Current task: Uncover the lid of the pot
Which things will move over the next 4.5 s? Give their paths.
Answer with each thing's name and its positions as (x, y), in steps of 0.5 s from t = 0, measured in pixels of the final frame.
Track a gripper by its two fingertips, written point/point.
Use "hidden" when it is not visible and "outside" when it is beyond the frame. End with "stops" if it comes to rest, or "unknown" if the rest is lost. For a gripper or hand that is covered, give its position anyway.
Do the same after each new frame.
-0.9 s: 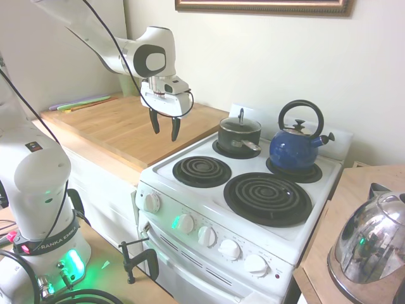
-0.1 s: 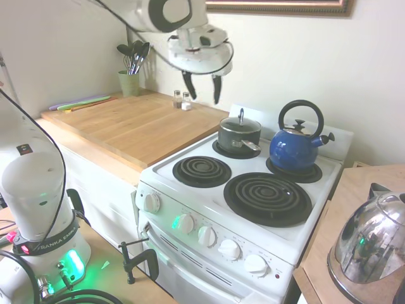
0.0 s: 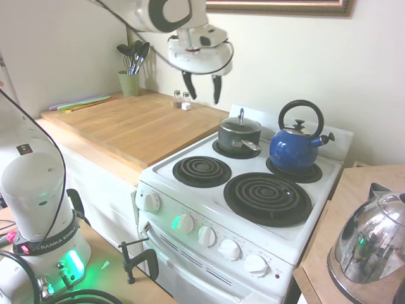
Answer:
glass pot lid: (240, 123) (240, 123) (240, 123) (240, 123) (240, 123) (227, 117) (201, 105) (181, 110) (176, 124) (177, 125)
robot gripper: (194, 99)/(216, 104) (229, 106)/(252, 109) (233, 114)/(252, 119) (236, 113)/(248, 116) (239, 114)/(244, 115) (226, 108)/(230, 109) (199, 93)/(203, 95) (177, 99)/(182, 100) (173, 115)/(177, 117) (174, 115)/(178, 117)

